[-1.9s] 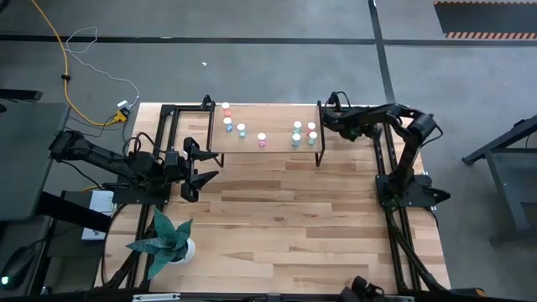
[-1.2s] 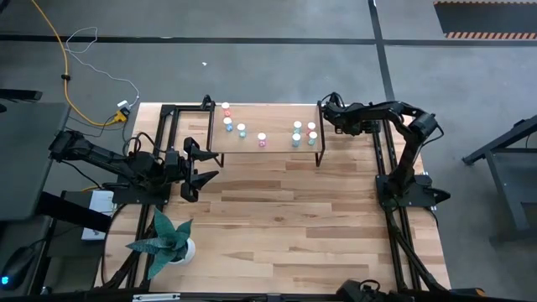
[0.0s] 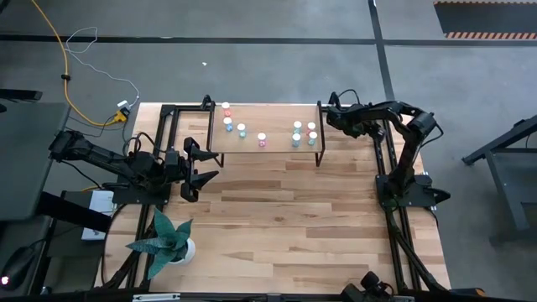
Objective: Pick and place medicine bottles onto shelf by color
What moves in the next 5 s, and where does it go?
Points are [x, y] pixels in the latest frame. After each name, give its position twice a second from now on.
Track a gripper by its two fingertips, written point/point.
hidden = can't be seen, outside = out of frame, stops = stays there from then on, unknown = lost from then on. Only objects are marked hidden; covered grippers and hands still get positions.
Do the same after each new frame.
robot's right gripper: [370, 122]/[378, 127] [370, 127]/[377, 133] [367, 126]/[375, 130] [365, 127]/[373, 130] [362, 127]/[371, 129] [361, 116]/[369, 120] [365, 115]/[373, 120] [367, 119]/[374, 125] [365, 122]/[373, 127] [363, 123]/[372, 126] [353, 119]/[362, 120]

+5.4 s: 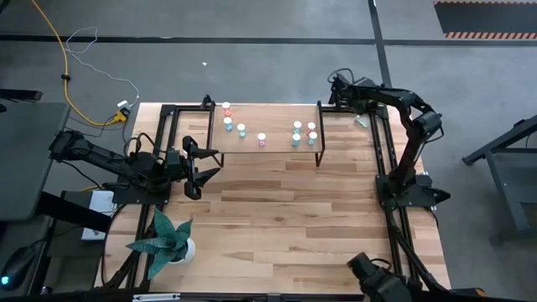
green medicine bottle with white cap: [361, 122] [361, 122] [354, 127] [352, 127] [351, 127] [351, 127] [351, 127] [351, 127] hidden hidden [314, 92]
robot's right gripper: [361, 110]/[371, 111] [365, 114]/[374, 114] [362, 121]/[371, 119] [364, 121]/[373, 118] [344, 122]/[353, 121] [346, 125]/[355, 125] [346, 126]/[355, 126] [345, 126]/[354, 126] [348, 125]/[352, 125] [349, 113]/[353, 113] [312, 93]/[315, 91]

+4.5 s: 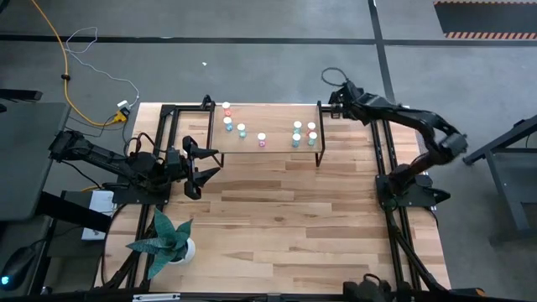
green medicine bottle with white cap: hidden [314, 92] [281, 105] [271, 135] [262, 164] [255, 181] stops
robot's left gripper: [218, 151]/[220, 167] [218, 151]/[220, 167] [218, 151]/[220, 167] [218, 151]/[220, 167] [222, 155]/[224, 171] [243, 168]/[244, 186] [257, 173]/[258, 191] [258, 177]/[257, 192] [258, 178]/[257, 190] [265, 181]/[264, 192] [265, 181]/[264, 191]
robot's right gripper: [349, 113]/[353, 113] [312, 93]/[315, 91] [280, 106]/[282, 104] [274, 115]/[275, 112] [264, 167]/[265, 162] [255, 184]/[256, 178] [254, 188]/[254, 182] stops

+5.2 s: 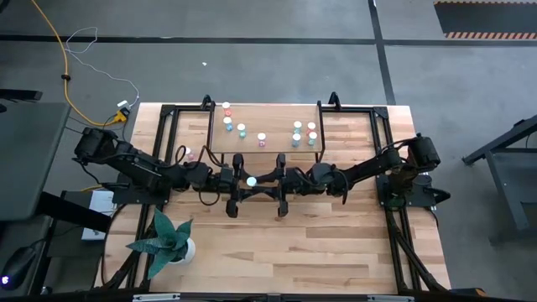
green medicine bottle with white cap: [252, 183] [252, 182] [252, 181] [246, 169] [239, 155] [232, 141] [237, 149] [246, 155] [249, 155] [246, 151] [245, 150]
robot's left gripper: [265, 182]/[264, 189] [264, 182]/[264, 188] [263, 181]/[263, 187] [260, 174]/[260, 179] [243, 154]/[244, 159] [236, 138]/[239, 141] [243, 146]/[246, 150] [259, 163]/[262, 167] [252, 150]/[256, 153] [246, 146]/[251, 149] [247, 145]/[252, 147]
robot's right gripper: [252, 188]/[252, 182] [252, 187]/[252, 182] [252, 187]/[252, 181] [253, 184]/[255, 171] [260, 180]/[264, 167] [260, 178]/[265, 165] stops

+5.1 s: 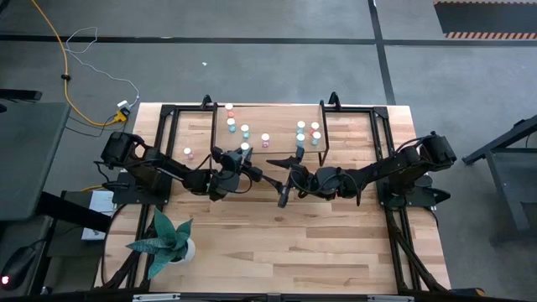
green medicine bottle with white cap: [245, 150] [246, 195] [248, 217] [249, 218] [249, 218] [249, 218] hidden hidden hidden hidden hidden
robot's left gripper: [246, 144]/[252, 147] [245, 142]/[253, 147] [247, 147]/[256, 153] [248, 174]/[253, 185] [238, 204]/[235, 216] [246, 213]/[238, 220] [255, 219]/[244, 224] [252, 224]/[244, 226] [253, 227]/[247, 228] [253, 226]/[248, 229] [248, 209]/[245, 215]
robot's right gripper: [261, 175]/[266, 162] [261, 175]/[266, 162] [261, 175]/[266, 162] [263, 179]/[267, 165] [272, 190]/[276, 175] stops

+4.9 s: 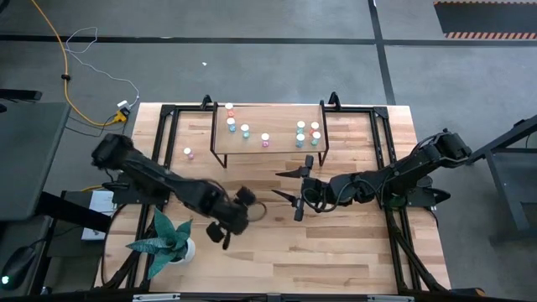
robot's left gripper: [247, 216]/[243, 221] [253, 174]/[253, 181] [237, 144]/[240, 148] [241, 140]/[246, 143] [239, 136]/[244, 138] [241, 136]/[246, 138] [240, 134]/[248, 139] [238, 132]/[248, 137] [236, 130]/[247, 137] [220, 135]/[231, 146] [191, 119]/[203, 131]

